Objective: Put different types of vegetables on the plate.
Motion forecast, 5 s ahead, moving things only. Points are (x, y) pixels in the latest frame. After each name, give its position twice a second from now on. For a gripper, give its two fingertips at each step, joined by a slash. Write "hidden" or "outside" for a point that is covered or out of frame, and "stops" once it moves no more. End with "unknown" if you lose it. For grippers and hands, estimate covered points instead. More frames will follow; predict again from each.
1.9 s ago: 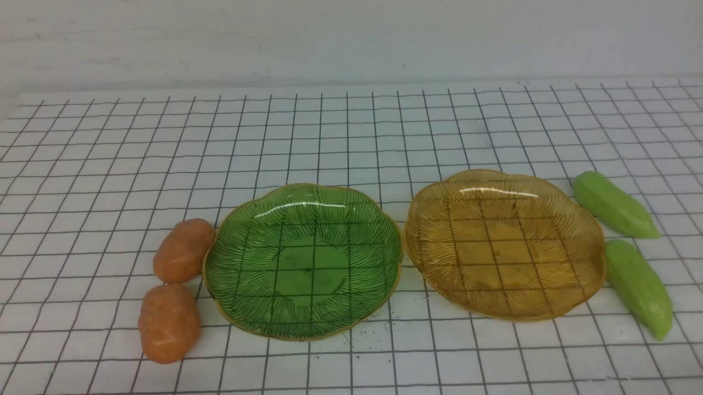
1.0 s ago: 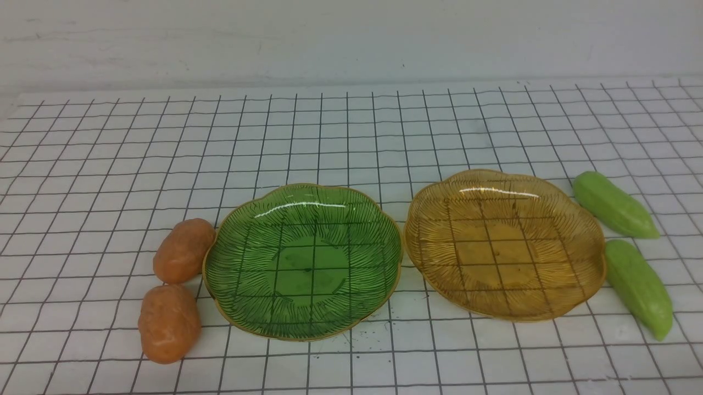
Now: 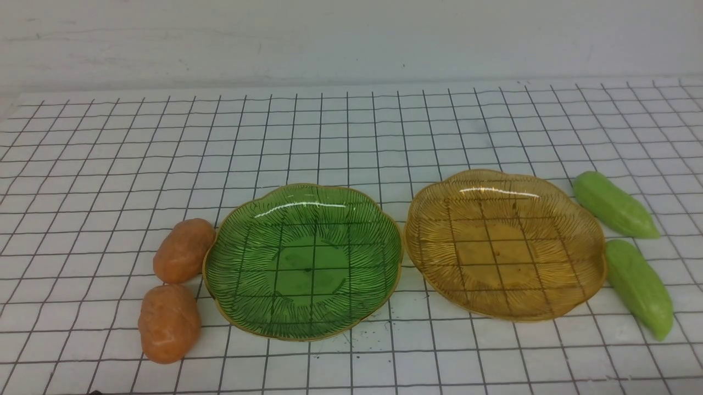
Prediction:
green gourd: (639, 287) (639, 287) (639, 287) (639, 287) (644, 284) (665, 254) (644, 220) (536, 225) (533, 245) (529, 253) (529, 253)
robot's left gripper: outside (82, 361)/(82, 361) outside outside (129, 384)/(129, 384) (129, 384)/(130, 384) (129, 377)/(130, 377) stops
robot's right gripper: outside outside outside (693, 315)/outside (636, 295)/(677, 296) (653, 317)/(688, 314) (616, 201)/(650, 204) (523, 246)/(561, 242) (567, 176)/(624, 167) (600, 206)/(649, 197) (623, 208)/(645, 202)

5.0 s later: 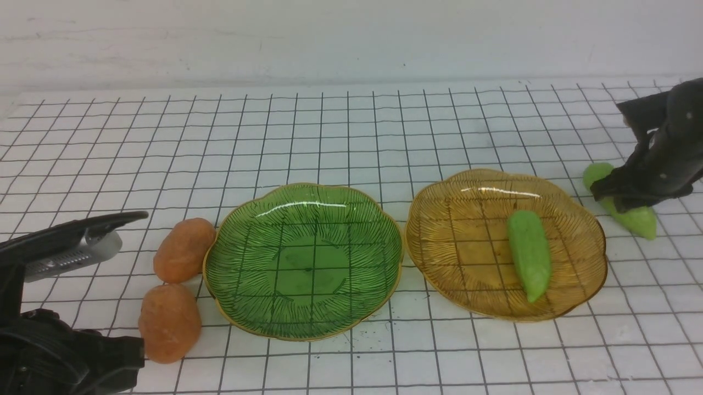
green gourd: (619, 201) (617, 198) (619, 201) (623, 198) (624, 146) (547, 204) (494, 252) (470, 270) stops
robot's left gripper: (129, 376)/(130, 375) (129, 376)/(130, 375) (129, 376)/(130, 375) (129, 376)/(130, 375) (129, 376)/(130, 375) (126, 379)/(129, 379) (114, 382)/(141, 377) (111, 351)/(149, 345) (134, 327)/(170, 318) (136, 315)/(190, 304) (148, 329)/(187, 320)
robot's right gripper: (623, 208)/(645, 202) (655, 168)/(655, 168) (618, 183)/(652, 176) (607, 204)/(641, 198) (621, 151)/(659, 149) (502, 237)/(535, 235) (476, 254)/(528, 241) (468, 228)/(499, 223) (579, 319)/(591, 313) (594, 342)/(606, 335) (596, 341)/(607, 335)

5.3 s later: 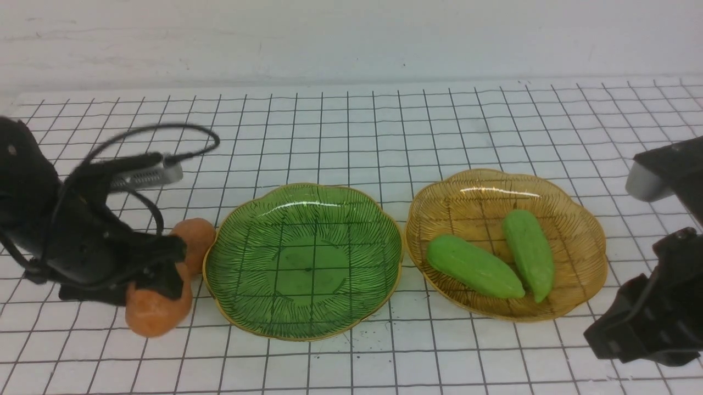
brown potato: (159, 298) (261, 217) (343, 232) (339, 237) (345, 243) (338, 232) (342, 239) (351, 228) stops
brown potato: (185, 250) (185, 250) (185, 250) (185, 250) (182, 249) (168, 245) (276, 227) (303, 257) (298, 260) stops
robot's left gripper: (134, 302)/(175, 296) (263, 229)/(300, 222) (302, 223)/(354, 222) (156, 206)/(203, 204) (166, 238)/(210, 233) (155, 239)/(192, 237) (257, 219)/(294, 218) (287, 235)/(332, 236) (284, 193)/(312, 196) (287, 148)/(287, 148) (300, 148)/(300, 148)
robot's right gripper: (596, 341)/(607, 335) (591, 332)/(603, 326) (600, 330)/(610, 322) (601, 330)/(611, 322) (601, 330)/(611, 322) (601, 330)/(611, 322) (598, 324)/(608, 316) (662, 322)/(674, 313) outside outside outside

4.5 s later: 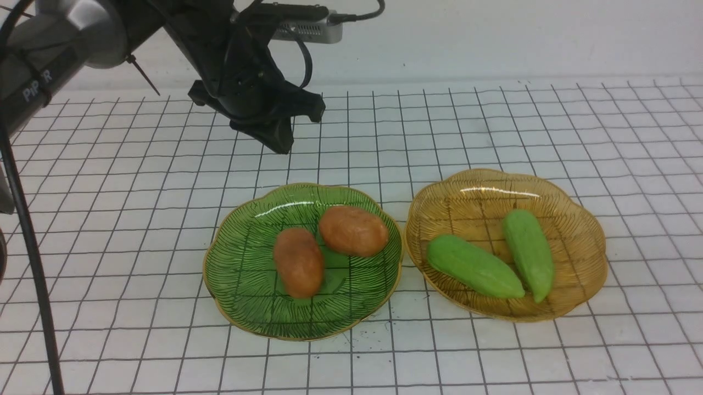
robot's left gripper: (287, 148)/(287, 148) (300, 148)/(300, 148) (296, 148)/(296, 148) (283, 109)/(283, 109) (168, 113)/(168, 113) (42, 361)/(42, 361) (78, 354)/(78, 354) (85, 366)/(85, 366) outside stops

